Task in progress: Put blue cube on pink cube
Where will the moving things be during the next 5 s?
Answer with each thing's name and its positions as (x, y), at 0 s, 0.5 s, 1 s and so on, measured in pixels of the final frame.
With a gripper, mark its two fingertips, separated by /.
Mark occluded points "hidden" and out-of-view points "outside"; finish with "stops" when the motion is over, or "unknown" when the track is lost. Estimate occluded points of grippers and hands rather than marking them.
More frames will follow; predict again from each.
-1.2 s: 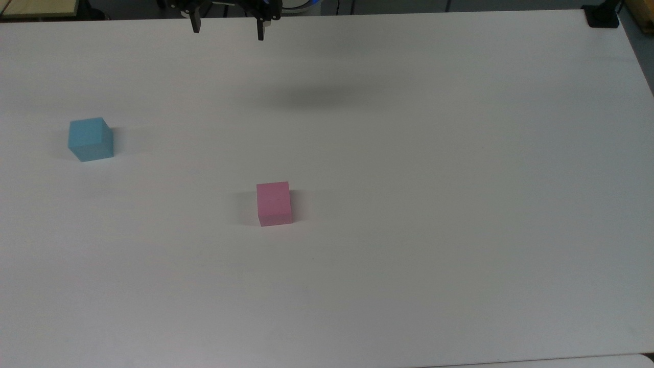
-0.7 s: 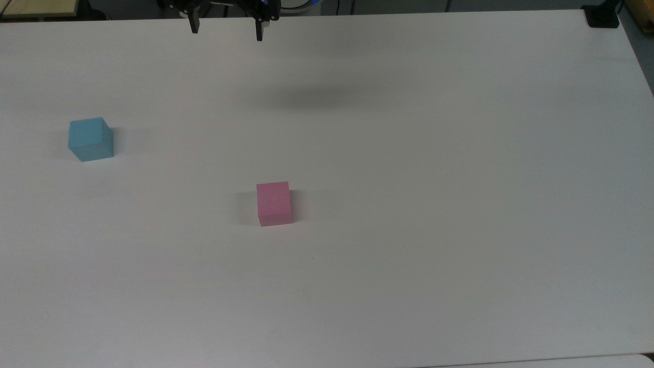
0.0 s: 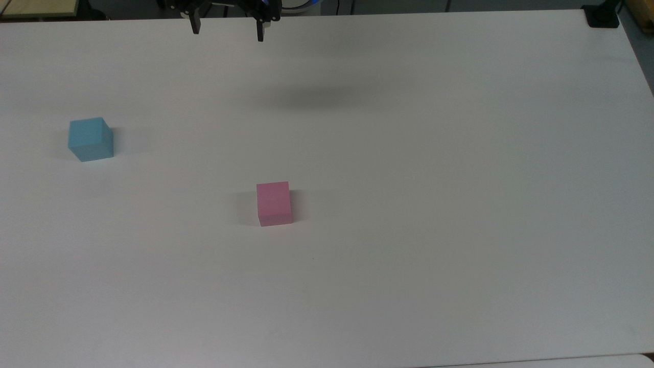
gripper: (199, 36)/(257, 43) (200, 37)/(258, 43) (192, 36)/(250, 44) (190, 36)/(249, 44) (191, 36)/(249, 45) (192, 34)/(248, 49) (177, 29)/(231, 45) (84, 15)/(124, 43) (61, 83)/(69, 119) (67, 93)/(71, 130) (76, 102)/(79, 139)

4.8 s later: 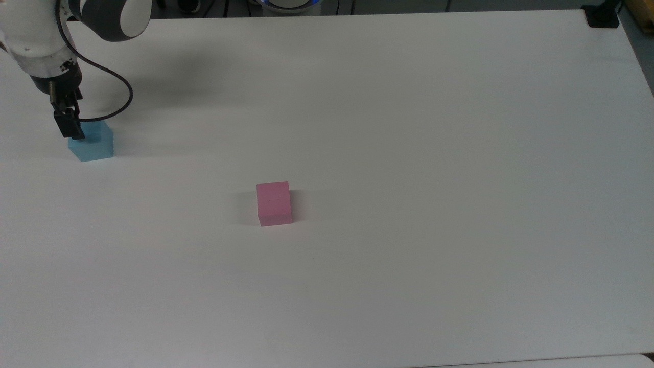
blue cube: (91, 139) (91, 139) (88, 137) (69, 113) (100, 83) (150, 93) (206, 136) (256, 182) (271, 194) stops
gripper: (76, 99)/(79, 136) (80, 109)/(81, 146) (89, 125)/(91, 148) (67, 103)/(71, 126) (93, 75)/(113, 94) (135, 92)/(168, 96) (198, 147)/(231, 143) (244, 187)/(274, 184) (257, 192)/(288, 190) stops

